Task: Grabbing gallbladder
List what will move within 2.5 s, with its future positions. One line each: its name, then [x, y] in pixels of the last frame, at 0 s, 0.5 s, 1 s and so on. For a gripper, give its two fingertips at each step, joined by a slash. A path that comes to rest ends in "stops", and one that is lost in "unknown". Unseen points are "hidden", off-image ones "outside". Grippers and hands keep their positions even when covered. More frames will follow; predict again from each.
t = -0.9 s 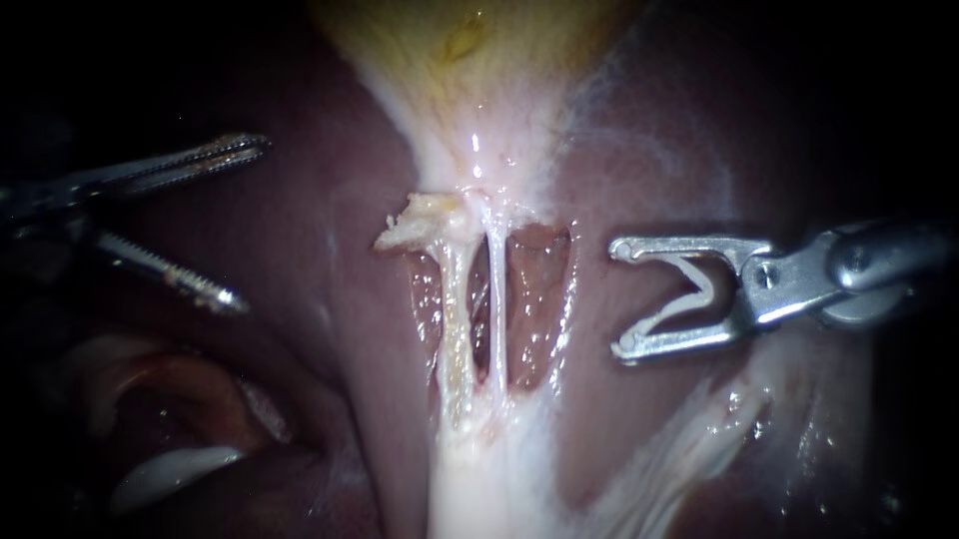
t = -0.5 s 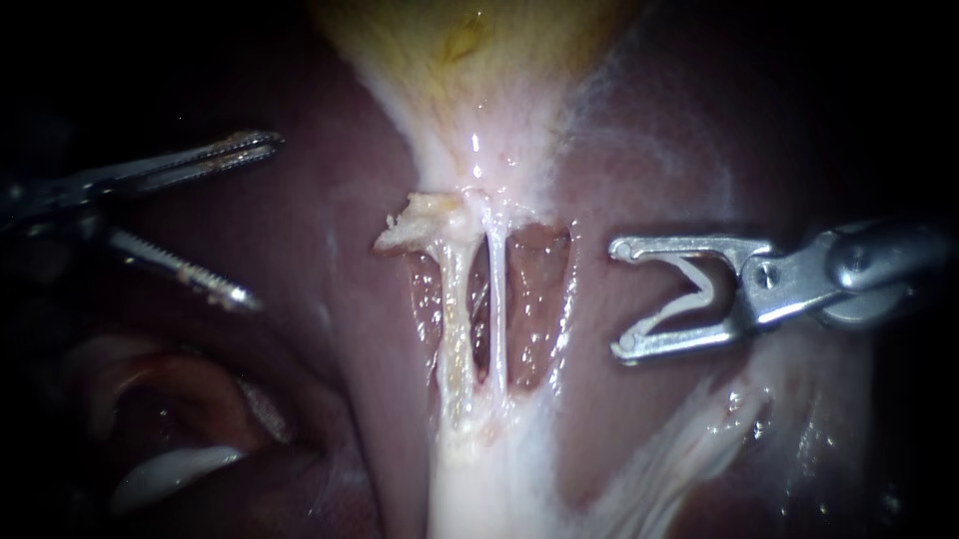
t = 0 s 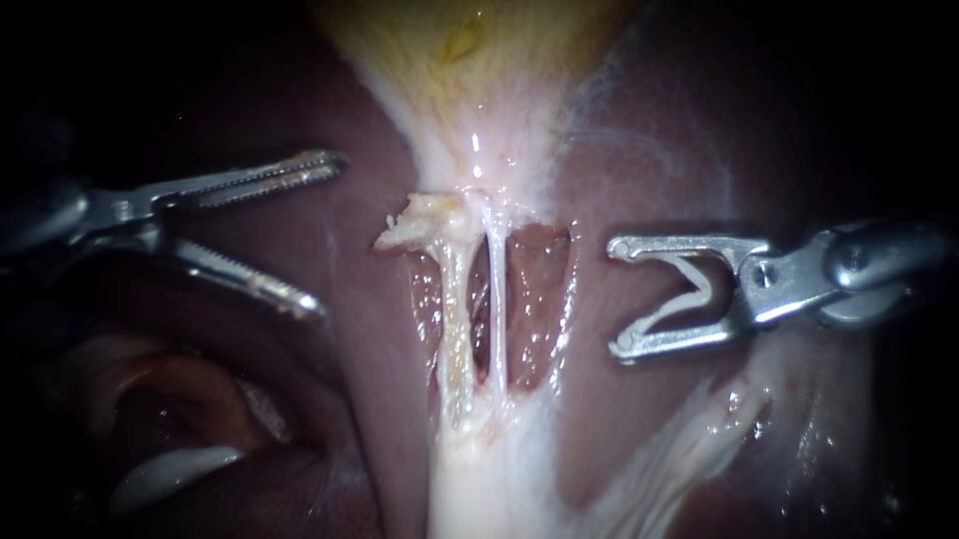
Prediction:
left gripper: [343, 162]/[324, 311] [388, 178]/[380, 300] [416, 185]/[409, 283] [425, 204]/[427, 256] [429, 211]/[432, 228] [407, 211]/[409, 223]

